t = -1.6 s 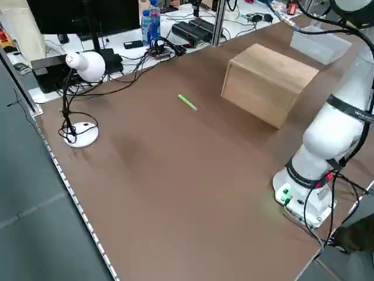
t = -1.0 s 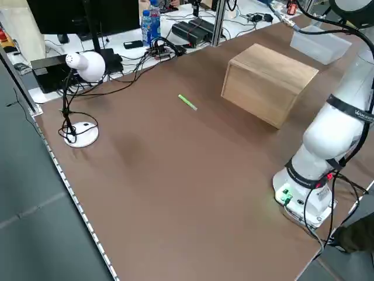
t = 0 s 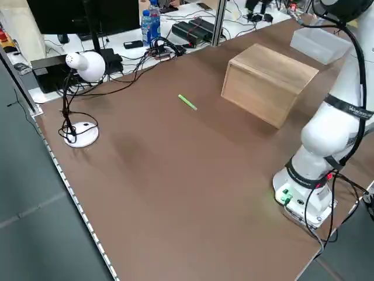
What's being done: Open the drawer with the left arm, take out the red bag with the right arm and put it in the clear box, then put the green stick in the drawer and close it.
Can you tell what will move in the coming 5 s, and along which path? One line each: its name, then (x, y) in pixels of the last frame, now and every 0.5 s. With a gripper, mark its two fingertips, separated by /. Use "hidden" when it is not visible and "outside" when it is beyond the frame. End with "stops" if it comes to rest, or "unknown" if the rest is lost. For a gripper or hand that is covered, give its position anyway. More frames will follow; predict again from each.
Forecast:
left gripper: (250, 16)/(262, 13) (269, 31)/(278, 27) (282, 43)/(288, 39) (284, 51)/(289, 49) (285, 57)/(290, 55) (285, 58)/(289, 56) (285, 59)/(289, 57) (288, 57)/(291, 56) (290, 56)/(293, 54) (291, 55)/(294, 53) (292, 53)/(295, 51)

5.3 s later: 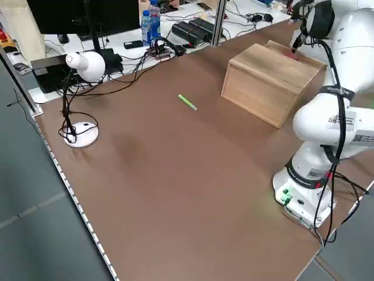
green stick: (188, 102) (188, 102) (188, 102) (188, 102) (188, 102) (188, 102) (188, 102) (188, 102) (189, 98) (192, 87) (195, 76)
left gripper: (293, 53)/(295, 50) (275, 48)/(281, 45) (258, 44)/(266, 40) (240, 40)/(251, 35) (217, 63)/(228, 57) (193, 87)/(205, 80) (180, 102)/(191, 95) (181, 103)/(189, 97) (183, 99)/(189, 94) (186, 88)/(192, 84) (190, 77)/(194, 73)

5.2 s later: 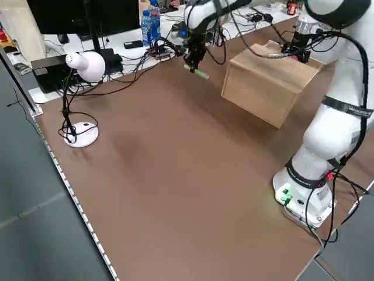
red bag: (290, 57) (288, 51) (288, 39) (296, 8) hidden hidden (316, 28) (317, 31) (319, 37) (321, 43) (321, 43)
green stick: (196, 71) (212, 54) (230, 40) (258, 37) hidden hidden hidden hidden hidden hidden hidden
left gripper: (192, 72)/(195, 69) (206, 55)/(210, 52) (224, 41)/(228, 38) (253, 39)/(257, 36) (265, 44)/(270, 41) (278, 49)/(284, 45) (267, 38)/(276, 33) (245, 27)/(257, 22) (226, 23)/(240, 19) (207, 20)/(224, 16) (204, 18)/(212, 16)
right gripper: (285, 56)/(302, 63) (285, 47)/(295, 51) (287, 34)/(291, 36) (294, 3)/(299, 5) outside outside (313, 23)/(318, 25) (312, 21)/(319, 24) (310, 18)/(321, 22) (307, 15)/(323, 21) (300, 19)/(310, 23)

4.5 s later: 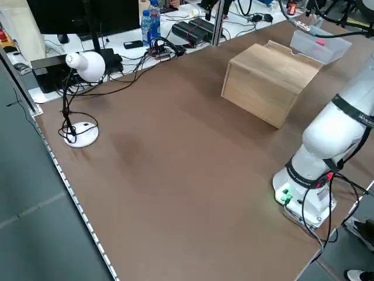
left gripper: (207, 20)/(224, 16) (204, 18)/(212, 16) (202, 18)/(205, 17) stops
right gripper: (307, 15)/(323, 21) (300, 19)/(310, 23) (294, 27)/(300, 29) (291, 40)/(296, 42) (288, 52)/(292, 54) (286, 55)/(289, 57) (287, 43)/(290, 44) outside outside outside outside

